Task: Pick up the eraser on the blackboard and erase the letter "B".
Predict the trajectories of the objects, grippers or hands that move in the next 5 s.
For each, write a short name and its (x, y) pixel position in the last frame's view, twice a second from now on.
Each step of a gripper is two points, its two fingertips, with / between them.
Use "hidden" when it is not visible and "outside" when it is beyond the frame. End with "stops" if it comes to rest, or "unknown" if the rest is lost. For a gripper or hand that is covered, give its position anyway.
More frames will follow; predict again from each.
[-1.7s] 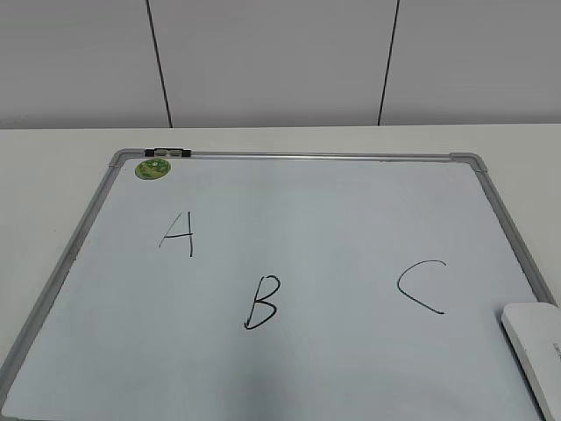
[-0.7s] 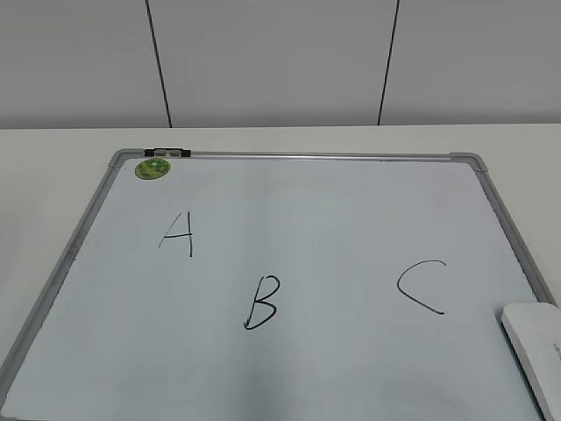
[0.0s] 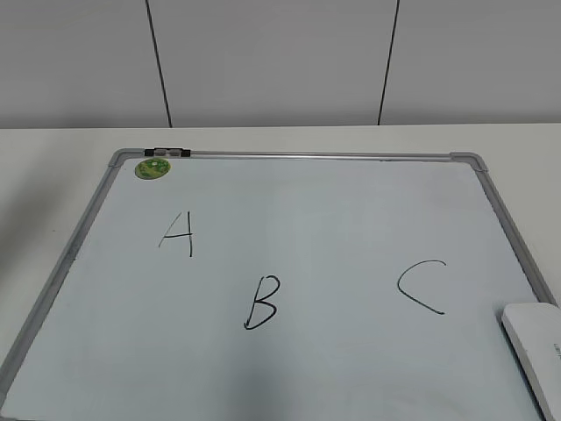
robot's left gripper: outside/(18, 146) (57, 185)/(77, 186) (87, 218)/(104, 218) (93, 237)/(110, 238) (105, 239)/(108, 239) stops

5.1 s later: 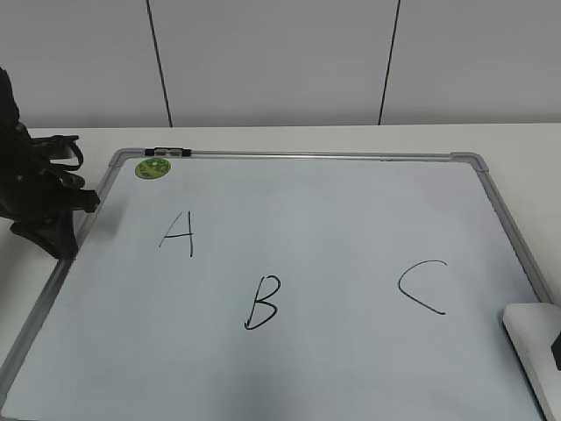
white board eraser: (550, 366) (550, 366) (550, 366) (550, 366) (550, 366) (539, 336) (503, 293) (405, 246) (340, 273) (316, 286) (314, 287)
robot's right gripper: outside (537, 356)/outside (532, 357)/outside (517, 357)/outside (523, 364)/outside (517, 359)/outside (476, 285)/(526, 282) (371, 243)/(412, 234) (308, 272)/(346, 257) (286, 286)/(323, 269) (284, 289)/(320, 272)

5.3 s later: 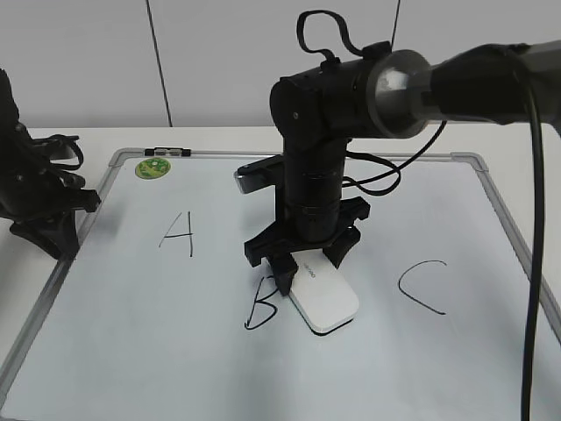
white board eraser: (314, 287) (312, 287) (311, 288) (305, 288) (279, 313) (248, 342) (259, 332) (286, 308) (311, 286) (327, 274) (350, 253)
robot's right gripper: (282, 290)/(318, 272) (282, 290)/(318, 272) (282, 290)/(318, 272) (275, 288)/(312, 271) (247, 310)/(285, 288) (206, 348)/(246, 320) (225, 334)/(262, 304) (246, 313)/(282, 286) (291, 279)/(326, 259) (300, 274)/(336, 256) (297, 236)/(334, 219)

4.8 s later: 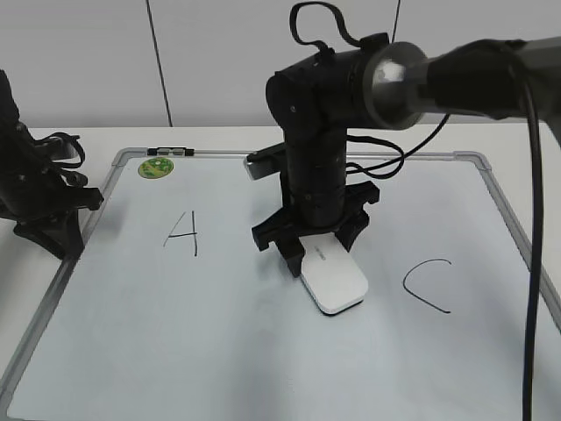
white board eraser: (326, 270) (400, 216) (474, 161) (508, 200) (519, 236) (521, 237) (518, 239) (511, 243) stops
robot's left gripper: (109, 241)/(117, 240) (109, 241)/(117, 240) (109, 241)/(117, 241) (109, 241)/(117, 241) (109, 241)/(117, 241) (109, 241)/(117, 241) (109, 241)/(116, 241) (109, 241)/(116, 241) (109, 241)/(116, 241) (100, 233)/(119, 232) (73, 181)/(112, 181)
robot's right gripper: (297, 270)/(333, 252) (354, 183)/(393, 170) (443, 139)/(487, 134) (479, 207)/(526, 203) (492, 228)/(536, 228) (494, 231)/(537, 232) (492, 228)/(535, 228) (486, 231)/(528, 231) (483, 241)/(526, 241) (480, 209)/(534, 211) (488, 182)/(535, 185)

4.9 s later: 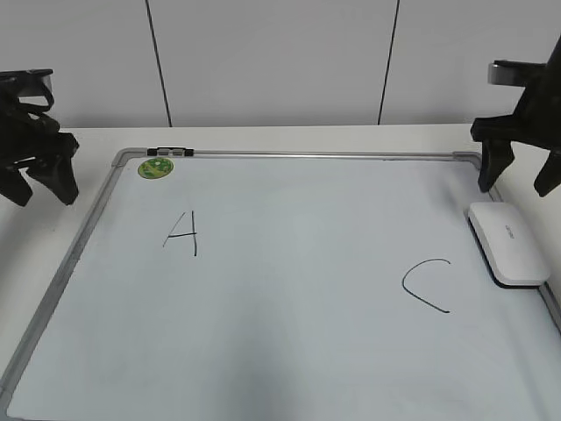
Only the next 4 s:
robot's left gripper: (75, 184)/(113, 184) (36, 124)/(80, 125) outside outside outside outside outside outside outside
robot's right gripper: (487, 190)/(536, 192) (517, 167)/outside (520, 227)/outside outside outside outside outside outside outside

